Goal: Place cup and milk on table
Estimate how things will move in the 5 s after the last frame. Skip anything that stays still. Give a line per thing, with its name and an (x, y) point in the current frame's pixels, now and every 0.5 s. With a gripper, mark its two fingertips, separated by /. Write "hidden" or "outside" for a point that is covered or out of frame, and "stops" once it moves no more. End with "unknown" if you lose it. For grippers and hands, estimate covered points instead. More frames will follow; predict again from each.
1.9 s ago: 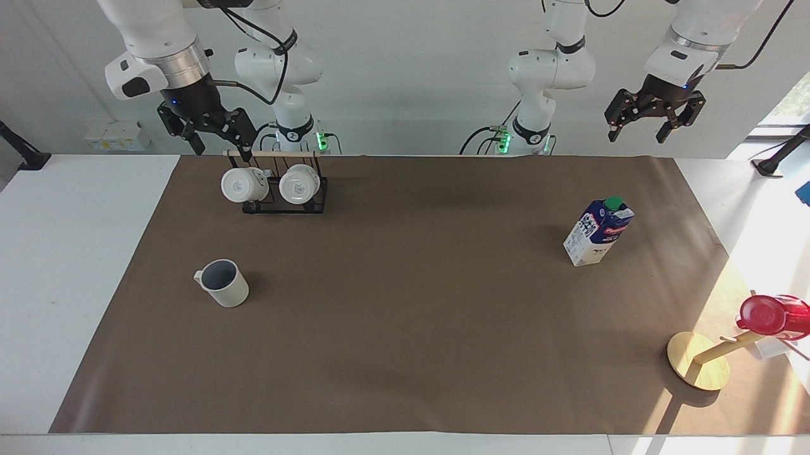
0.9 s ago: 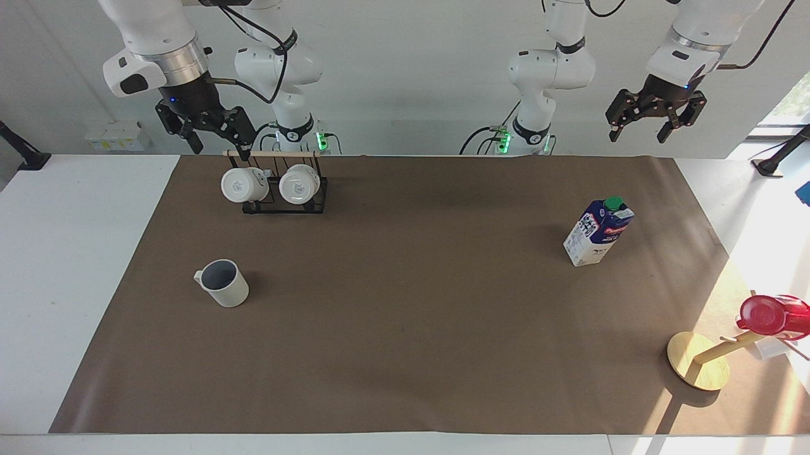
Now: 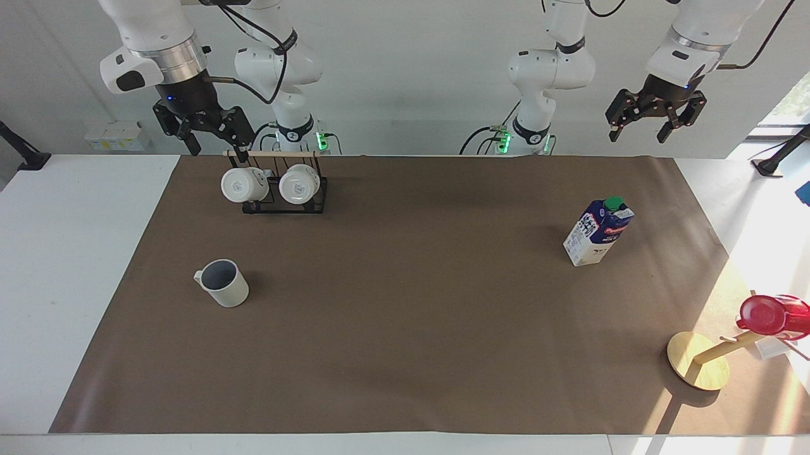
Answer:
robot's right gripper: (199, 153)/(243, 159) (199, 153)/(243, 160) (196, 153)/(240, 160) (196, 154)/(240, 161) (194, 172)/(238, 178) (200, 207)/(240, 212) (205, 232)/(242, 236) (207, 255)/(245, 258) (210, 272)/(248, 274) (216, 275)/(253, 277) (232, 279)/(242, 279)

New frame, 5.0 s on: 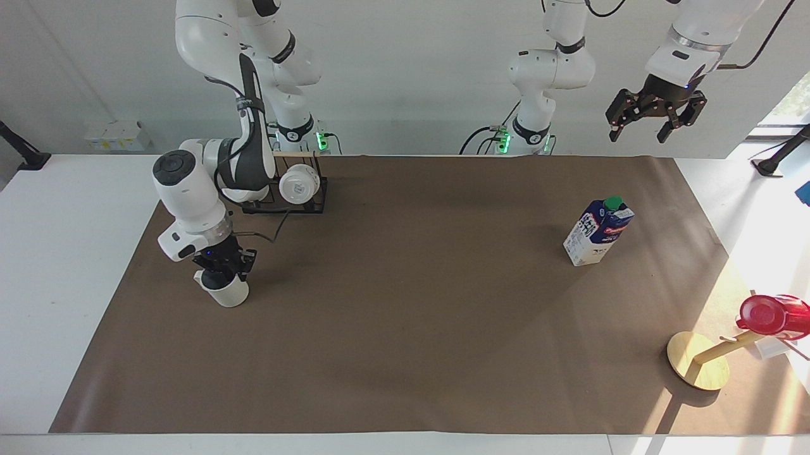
white mug with dark interior: (223, 283) (220, 280) (228, 275) (274, 263) (353, 253) (421, 249) (439, 240) stops
robot's right gripper: (231, 279)/(243, 279) (236, 279)/(238, 279) (237, 276)/(238, 276) (286, 261)/(288, 261) (369, 250)/(371, 251) (438, 249)/(439, 250) (468, 232)/(469, 233) (460, 244)/(462, 244) (451, 244)/(474, 246) (425, 229)/(465, 233) (334, 221)/(374, 230)

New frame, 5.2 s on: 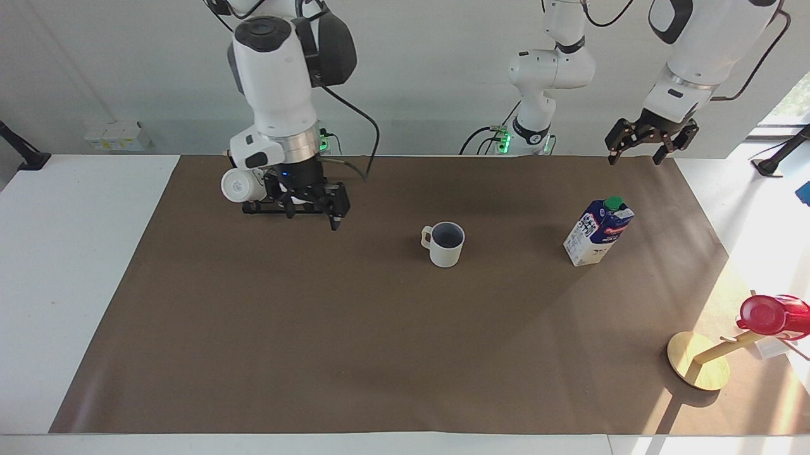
blue and white milk carton: (597, 231) (597, 231) (597, 231) (595, 231) (579, 230) (524, 232) (509, 236) stops
robot's left gripper: (613, 163)/(655, 162) (597, 200)/(636, 201) (590, 208)/(628, 209) (603, 212)/(621, 212) (588, 208)/(605, 208) (523, 210)/(540, 210) (510, 219)/(526, 218) (503, 220)/(531, 219) (519, 189)/(560, 187) (588, 155)/(632, 154) (614, 154)/(659, 153)
robot's right gripper: (292, 216)/(333, 227) (208, 172)/(250, 185) (207, 143)/(250, 154) stops

